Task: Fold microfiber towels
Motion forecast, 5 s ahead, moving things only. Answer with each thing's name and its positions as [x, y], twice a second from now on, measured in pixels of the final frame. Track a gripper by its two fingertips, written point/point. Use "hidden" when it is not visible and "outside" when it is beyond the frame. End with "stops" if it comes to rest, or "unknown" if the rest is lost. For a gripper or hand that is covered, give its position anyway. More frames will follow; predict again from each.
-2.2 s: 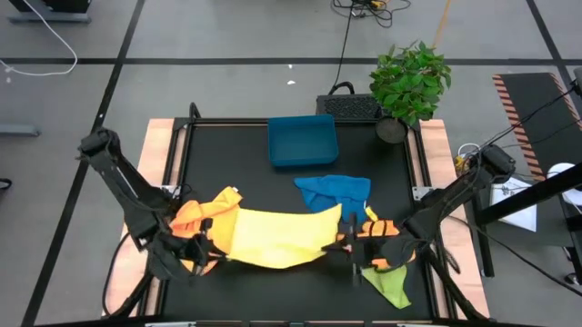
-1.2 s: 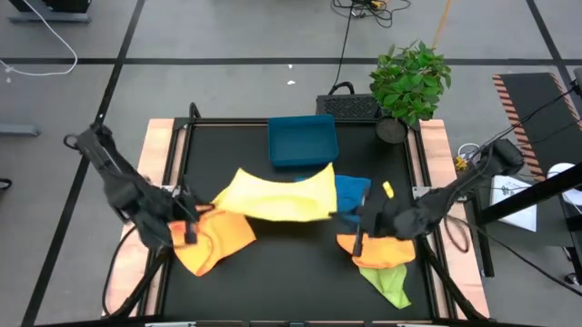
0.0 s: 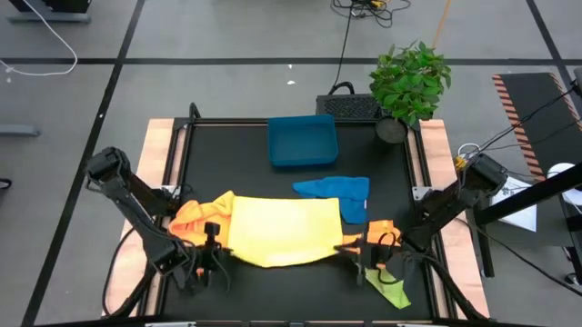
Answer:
yellow microfiber towel: [285, 231] [287, 222] [287, 219] [286, 217] stops
left gripper: [233, 250]/[232, 253] [236, 223]/[235, 226] [235, 206]/[234, 209] [237, 197]/[236, 200] [242, 194]/[241, 197] [248, 191]/[248, 197] [260, 191]/[261, 203] [268, 201]/[268, 211] [285, 215]/[285, 225] [295, 219]/[294, 230] [294, 222]/[293, 232]
right gripper: [334, 246]/[334, 249] [340, 218]/[340, 221] [340, 204]/[340, 207] [339, 200]/[339, 203] [339, 197]/[338, 201] [339, 189]/[334, 198] [340, 188]/[335, 199] [337, 183]/[334, 194] [332, 190]/[330, 201] [327, 217]/[328, 229] [330, 229]/[330, 241]

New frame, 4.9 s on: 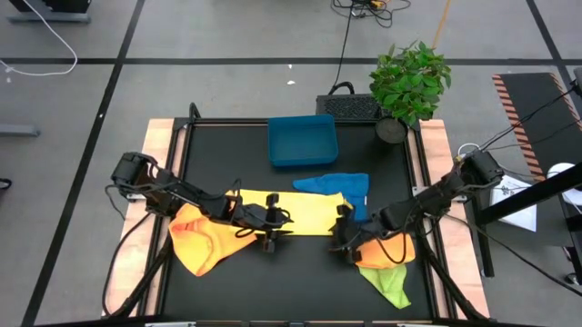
left gripper: [295, 222]/[294, 232] [294, 223]/[292, 233] [294, 223]/[293, 234] [294, 225]/[291, 234] [294, 226]/[292, 231] [299, 229]/[298, 231] [323, 225]/[318, 237] [332, 227]/[330, 239] [333, 228]/[331, 237] [330, 230]/[330, 235] [326, 237]/[325, 240]
right gripper: [328, 230]/[328, 242] [337, 223]/[336, 236] [344, 223]/[341, 235] [344, 226]/[341, 237] [340, 232]/[337, 239] [338, 235]/[337, 238] [336, 228]/[336, 231] [336, 228]/[336, 231] [336, 228]/[335, 232] [336, 226]/[335, 234] [348, 229]/[346, 241]

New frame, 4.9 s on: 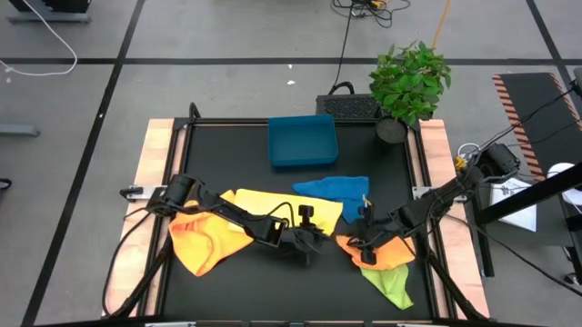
yellow microfiber towel: [284, 214] [278, 217] [277, 216] [276, 215] [275, 214] [274, 214] [274, 214] [273, 214] [273, 211] [281, 214] [279, 232]
left gripper: [328, 235]/[327, 238] [315, 246]/[314, 249] [320, 236]/[320, 239] [326, 226]/[325, 229] [327, 220]/[326, 223] [324, 217]/[323, 220] [324, 216]/[323, 219] [321, 213]/[320, 215] [296, 202]/[295, 205] [278, 205]/[278, 208] [269, 220]/[269, 223]
right gripper: [347, 230]/[346, 242] [349, 227]/[346, 239] [335, 226]/[333, 239] [321, 226]/[320, 238] [316, 226]/[315, 238] [318, 224]/[316, 234] [320, 225]/[319, 229] [322, 223]/[321, 226] [328, 206]/[328, 209] [326, 207]/[326, 210] [323, 221]/[323, 223]

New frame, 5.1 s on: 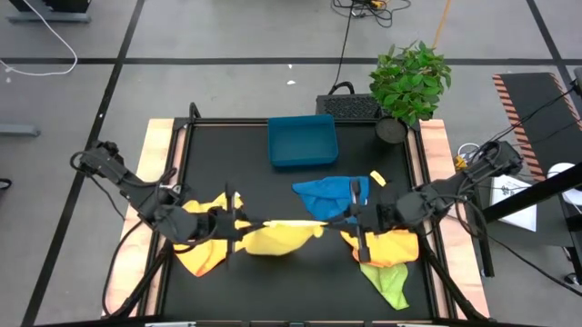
yellow microfiber towel: [278, 236] [283, 232] [281, 219] [280, 232] [276, 244] [268, 224] stops
left gripper: [267, 223]/[267, 226] [273, 209]/[273, 212] [271, 201]/[271, 203] [264, 216]/[264, 219] [262, 220]/[262, 223] [270, 196]/[270, 199] [279, 189]/[279, 192] [276, 188]/[276, 191] [276, 184]/[276, 187] stops
right gripper: [322, 223]/[322, 226] [317, 202]/[317, 204] [315, 197]/[315, 200] [318, 218]/[319, 221] [319, 226]/[320, 229] [308, 203]/[308, 206] [298, 192]/[298, 197] [297, 188]/[296, 202] [291, 185]/[286, 202] [294, 193]/[291, 209] [296, 203]/[295, 223]

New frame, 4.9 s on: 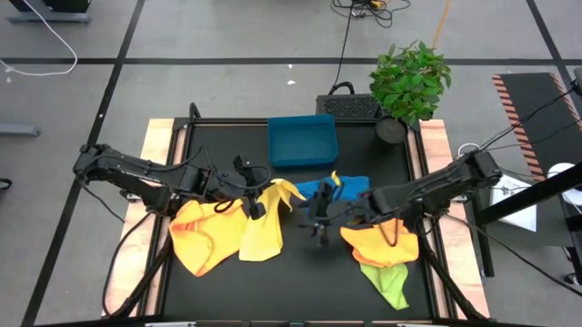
yellow microfiber towel: [266, 221] [266, 221] [266, 221] [266, 222] [266, 224] [266, 226] [266, 228] [267, 229] [268, 230] [275, 238] [285, 250]
left gripper: [276, 183]/[276, 185] [276, 183]/[276, 185] [276, 184]/[276, 186] [276, 192]/[276, 194] [276, 201]/[276, 204] [277, 205]/[277, 208] [277, 208]/[277, 210] [276, 210]/[276, 213] [276, 210]/[276, 213] [277, 219]/[277, 222] [277, 235]/[277, 237]
right gripper: [297, 205]/[296, 225] [292, 195]/[290, 213] [290, 193]/[290, 207] [296, 195]/[294, 208] [302, 194]/[297, 208] [299, 194]/[296, 208] [294, 198]/[292, 209] [294, 204]/[291, 213] [297, 212]/[294, 217] [308, 224]/[306, 227] [318, 239]/[318, 242]

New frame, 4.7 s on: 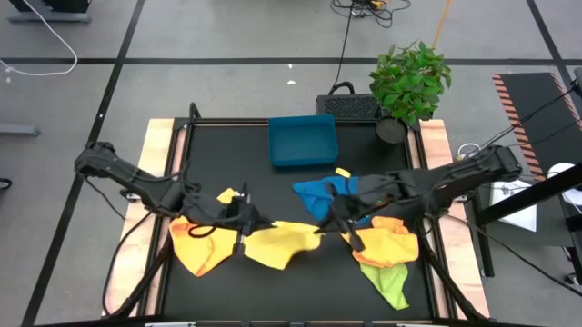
yellow microfiber towel: [279, 243] [290, 255] [294, 261] [295, 261] [296, 261] [283, 240] [280, 210] [279, 178] [279, 173] [277, 209] [269, 239]
left gripper: [277, 225]/[277, 228] [277, 241]/[276, 244] [276, 247]/[275, 249] [274, 246]/[273, 249] [273, 245]/[272, 248] [278, 205]/[278, 208] [276, 177]/[276, 180] [271, 152]/[271, 155] [266, 160]/[266, 163] [261, 217]/[260, 219] [261, 262]/[260, 265]
right gripper: [315, 231]/[314, 233] [320, 245]/[321, 248] [321, 251]/[323, 254] [319, 252]/[320, 255] [316, 253]/[318, 256] [310, 207]/[310, 210] [307, 179]/[307, 182] [306, 155]/[306, 158] [303, 164]/[303, 167] [298, 219]/[298, 222] [298, 252]/[299, 255]

